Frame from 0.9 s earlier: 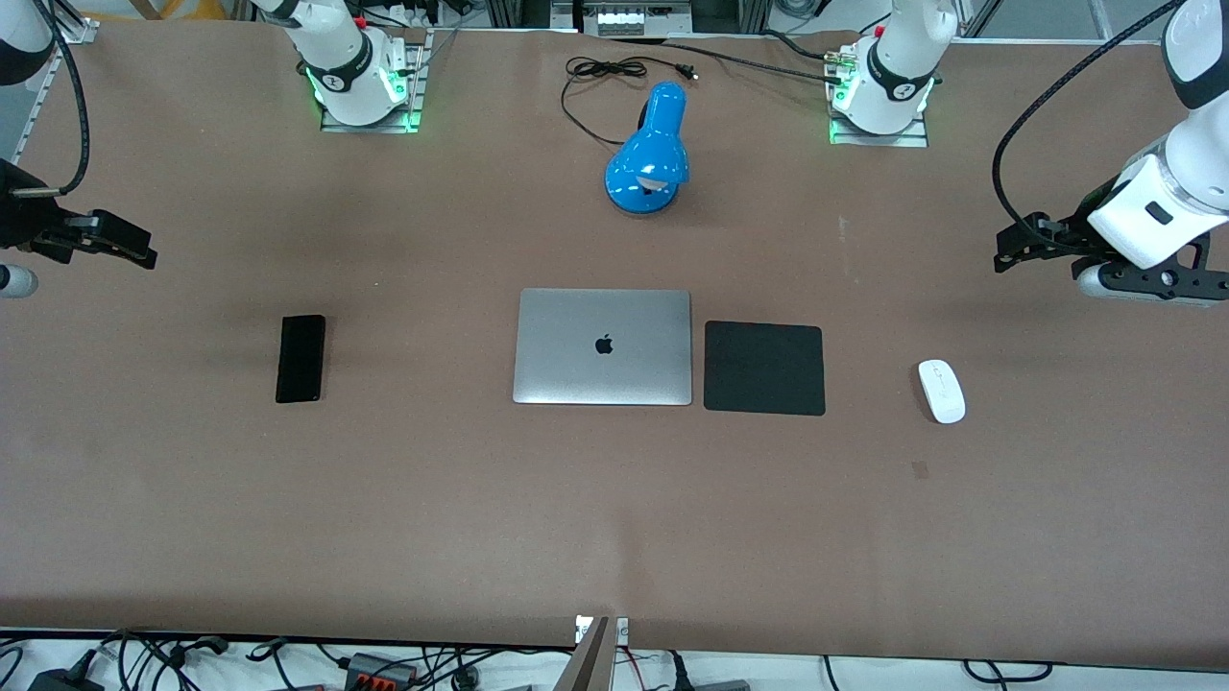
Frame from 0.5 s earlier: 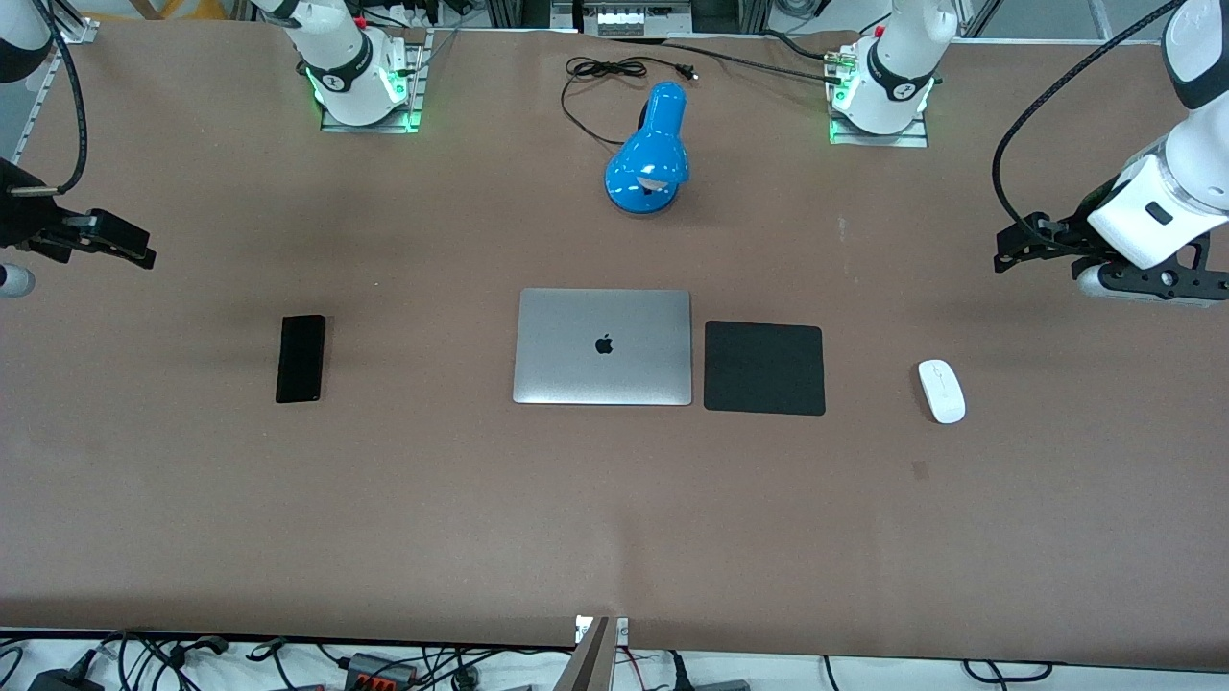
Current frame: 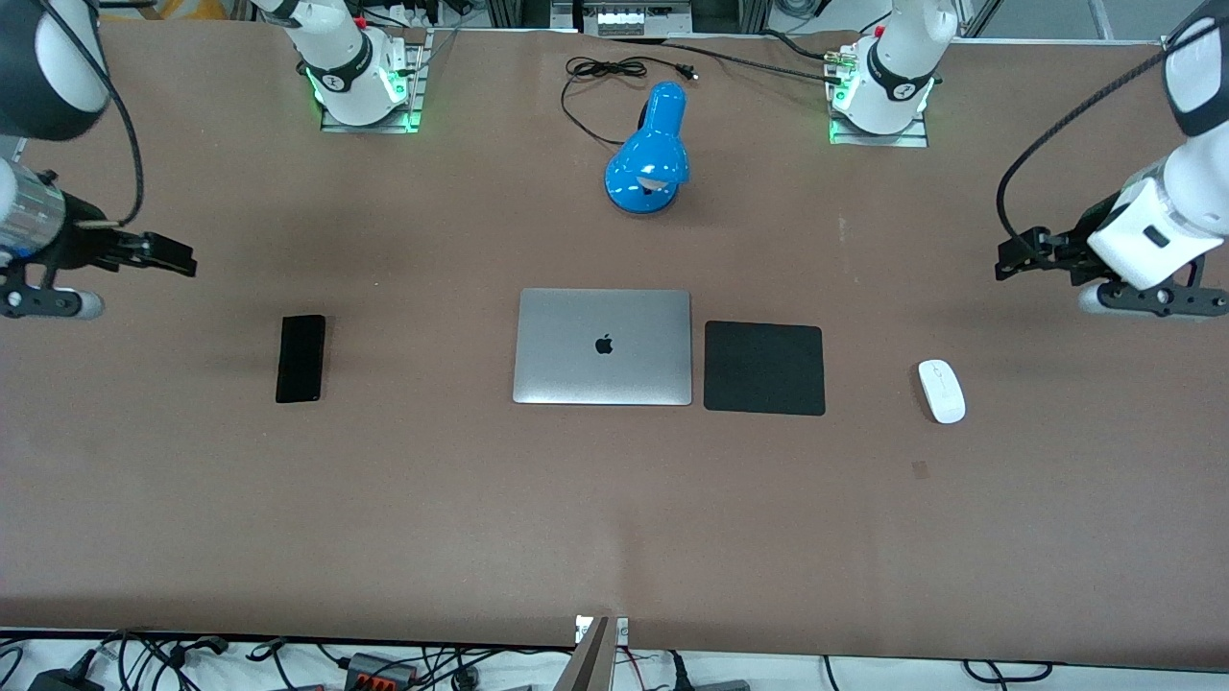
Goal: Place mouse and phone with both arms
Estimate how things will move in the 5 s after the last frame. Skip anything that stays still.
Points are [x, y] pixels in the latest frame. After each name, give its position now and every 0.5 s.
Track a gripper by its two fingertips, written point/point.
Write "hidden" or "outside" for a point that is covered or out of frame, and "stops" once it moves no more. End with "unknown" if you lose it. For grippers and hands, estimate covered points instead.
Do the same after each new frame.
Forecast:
black phone: [301, 359] [301, 359] [301, 359] [301, 359] [301, 359] [301, 359] [309, 360] [328, 363] [348, 365] [388, 363] [424, 359]
white computer mouse: [941, 390] [941, 390] [941, 390] [941, 390] [941, 390] [954, 392] [945, 388] [893, 373] [841, 358] [798, 355] [777, 360]
robot's left gripper: [998, 274]/[1067, 280] [962, 344]/[1020, 345] [938, 393]/[989, 390] [928, 395]/[977, 392] [922, 395]/[961, 393] [933, 403]/[965, 401] [944, 392]/[980, 392] [916, 380]/[955, 382] [824, 359]/[863, 361] [776, 359]/[811, 360] [744, 363]/[775, 362]
robot's right gripper: [122, 266]/[191, 271] [211, 319]/[268, 319] [249, 349]/[300, 340] [260, 352]/[309, 344] [265, 355]/[314, 347] [271, 357]/[319, 348] [274, 360]/[322, 351] [280, 361]/[319, 354] [306, 366]/[347, 360] [377, 358]/[419, 355] [414, 358]/[453, 355]

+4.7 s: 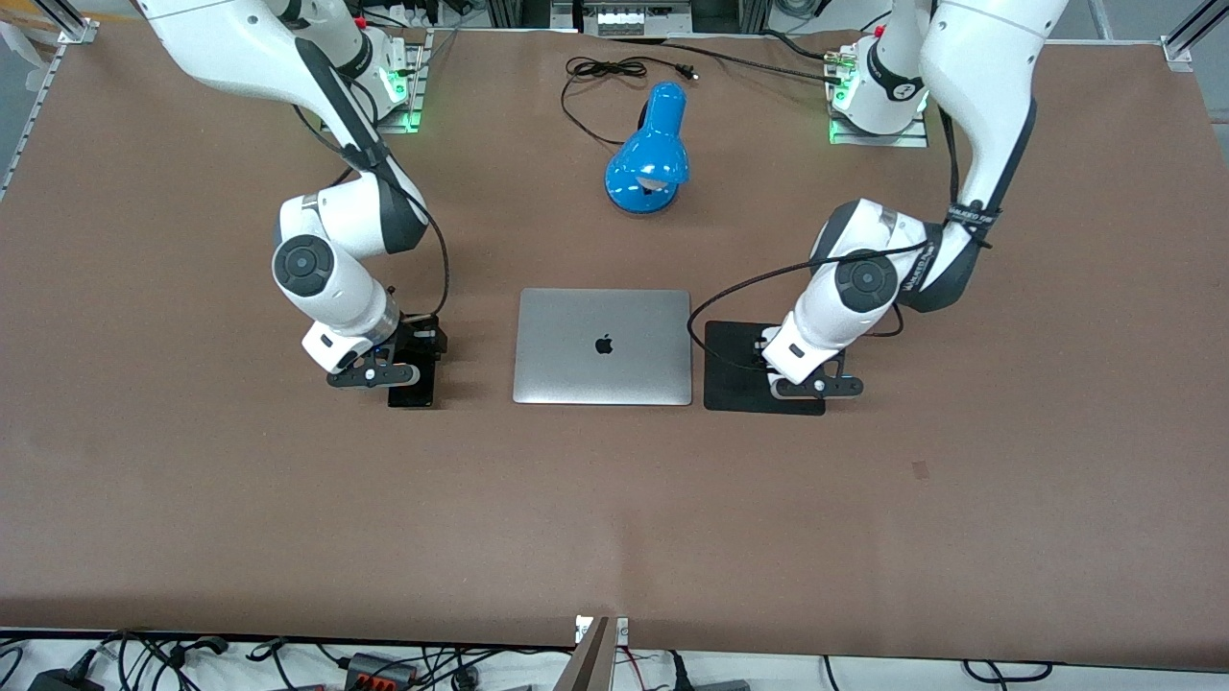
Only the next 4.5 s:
black phone: [413, 361] [433, 358] [453, 356] [464, 355] stops
robot's left gripper: [762, 362]/[795, 362] [743, 366]/[775, 364] [743, 373]/[793, 370] [830, 371]/[889, 371] [903, 346]/[970, 346] [984, 286]/[1054, 289] [984, 255]/[1055, 262] stops
robot's right gripper: [395, 359]/[435, 356] [428, 355]/[467, 352] [440, 353]/[479, 349] [438, 354]/[482, 349] [382, 371]/[435, 370] [204, 352]/[263, 364] [79, 305]/[147, 320] [63, 272]/[134, 286] [70, 264]/[141, 276] [56, 253]/[130, 264]

